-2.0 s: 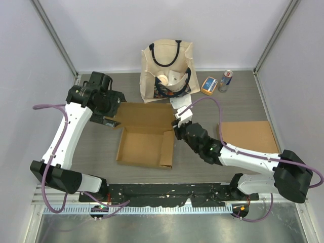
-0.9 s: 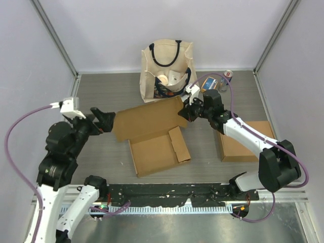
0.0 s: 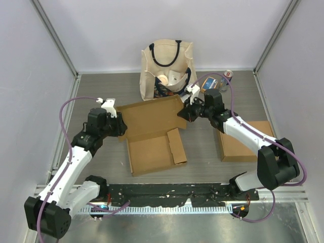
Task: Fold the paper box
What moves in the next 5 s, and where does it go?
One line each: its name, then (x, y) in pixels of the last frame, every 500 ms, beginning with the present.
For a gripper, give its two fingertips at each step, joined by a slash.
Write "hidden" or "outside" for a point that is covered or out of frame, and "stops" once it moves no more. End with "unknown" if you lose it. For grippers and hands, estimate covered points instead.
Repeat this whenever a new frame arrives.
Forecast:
brown cardboard box with hinged lid: (153, 135) (153, 133) (152, 134) (151, 135) (149, 136) (147, 133) (145, 131) (145, 131) (146, 132) (147, 132) (152, 134)
small white plastic packet: (181, 101) (182, 100) (182, 100) (182, 100) (182, 100) (182, 100) (182, 100) (182, 100) (190, 111) (184, 126) (145, 158)
robot's left gripper: (120, 126)/(126, 126) (121, 126)/(121, 126) (122, 125)/(122, 125) (119, 128)/(120, 128) (117, 127)/(117, 127) (115, 127)/(115, 127) (112, 126)/(113, 126) (113, 126)/(114, 126) (114, 126)/(114, 126) (115, 126)/(115, 126) (121, 126)/(121, 126)
robot's right gripper: (178, 114)/(179, 114) (187, 127)/(201, 125) (173, 145)/(183, 141) (178, 142)/(179, 142) (169, 149)/(184, 142) (201, 107)/(218, 111) (183, 104)/(196, 105) (183, 104)/(191, 103) (201, 121)/(201, 121) (189, 130)/(189, 130) (188, 115)/(202, 112)

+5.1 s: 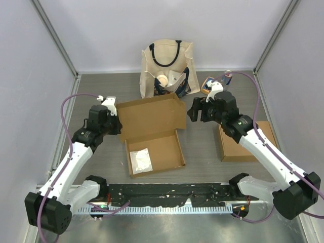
brown cardboard box with hinged lid: (152, 134) (153, 130) (154, 124) (156, 129) (156, 132) (159, 135) (157, 138) (155, 145) (154, 148) (154, 148) (158, 142)
small white plastic packet: (141, 161) (142, 157) (145, 151) (144, 146) (144, 149) (144, 148) (142, 150) (141, 153) (141, 155) (142, 155) (147, 150)
robot's left gripper: (121, 125)/(121, 125) (121, 122)/(122, 122) (124, 115)/(124, 114) (128, 115)/(128, 115) (129, 117)/(129, 117) (132, 118)/(132, 117) (131, 120)/(131, 120) (130, 122)/(130, 122) stops
robot's right gripper: (188, 113)/(202, 111) (177, 113)/(186, 108) (179, 107)/(180, 107) (183, 114)/(184, 114) (182, 117)/(183, 117) (185, 122)/(185, 122) (182, 126)/(183, 126) (176, 141)/(181, 140) (180, 149)/(195, 144) (174, 144)/(185, 139) (188, 130)/(189, 130)

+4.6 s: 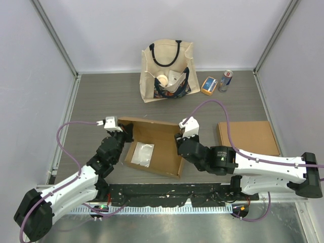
brown cardboard box with hinged lid: (154, 147) (159, 140) (163, 138) (165, 141) (166, 143) (166, 143) (164, 149) (161, 154) (162, 156) stops
small white plastic packet: (142, 154) (148, 149) (151, 146) (150, 147) (151, 149) (151, 150) (148, 155) hidden hidden hidden hidden
robot's left gripper: (132, 124)/(132, 124) (132, 122)/(132, 122) (134, 121)/(138, 121) (124, 131)/(136, 129) (120, 128)/(130, 132) (168, 118)/(175, 120) (170, 131)/(176, 132) (164, 145)/(171, 147) (156, 142)/(166, 142) (149, 156)/(155, 154) (140, 148)/(151, 145)
robot's right gripper: (176, 140)/(185, 137) (188, 127)/(188, 127) (193, 130)/(194, 130) (193, 130)/(194, 129) (193, 130)/(194, 130) (190, 133)/(195, 132) (187, 152)/(198, 145) (171, 140)/(179, 138) (175, 158)/(179, 158) (179, 159)/(181, 158) (183, 156)/(186, 156)

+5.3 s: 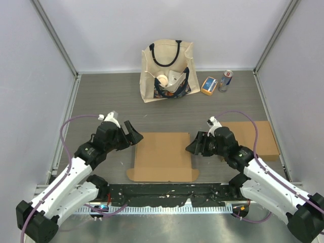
brown cardboard box with hinged lid: (163, 157) (163, 156) (167, 150) (168, 147) (170, 144) (169, 145) (168, 145) (168, 145) (171, 138) stops
robot's left gripper: (130, 142)/(142, 137) (129, 151)/(141, 144) (134, 147)/(145, 140) (143, 149)/(151, 141) (150, 146)/(153, 138) (148, 153)/(148, 140) (149, 154)/(149, 141) (149, 152)/(148, 138) (132, 142)/(134, 125) (120, 124)/(129, 120) (124, 126)/(134, 127)
robot's right gripper: (186, 149)/(195, 149) (188, 144)/(190, 145) (194, 139)/(195, 140) (194, 138)/(195, 139) (196, 128)/(208, 132) (160, 156)/(168, 136) (160, 156)/(163, 136) (160, 152)/(161, 136) (167, 145)/(169, 131) (165, 139)/(169, 126) (163, 143)/(168, 128)

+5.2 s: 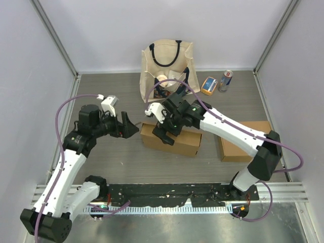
robot's left gripper: (126, 126)/(138, 129) (131, 123)/(140, 127) (136, 121)/(141, 123) (141, 119)/(145, 121) (144, 117)/(144, 117) (137, 127)/(142, 128) (134, 120)/(141, 123) (132, 123)/(140, 128) (135, 125)/(141, 128) (139, 125)/(141, 126) (143, 123)/(143, 123)
robot's right gripper: (164, 142)/(171, 126) (165, 141)/(171, 124) (165, 142)/(171, 126) (165, 142)/(172, 127) (167, 139)/(174, 123) (167, 140)/(173, 124) (167, 141)/(173, 125) (164, 135)/(174, 119) (190, 129)/(206, 123) (201, 136)/(210, 133) (204, 134)/(206, 134)

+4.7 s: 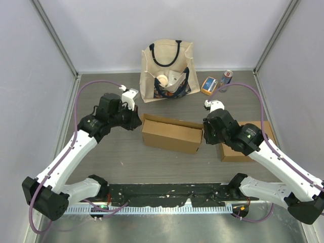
robot's left gripper: (141, 122)/(142, 123) (144, 124)/(144, 124) (144, 124)/(144, 124) (142, 125)/(142, 125) (143, 126)/(143, 126) (144, 126)/(144, 126) stops
robot's right gripper: (205, 136)/(208, 135) (204, 134)/(205, 134) (203, 133)/(204, 133) (202, 133)/(203, 133) (202, 131)/(202, 131) (202, 130)/(202, 130) (203, 131)/(203, 131) (204, 132)/(204, 132) (196, 126)/(213, 132) (195, 118)/(203, 136) (192, 119)/(198, 136)

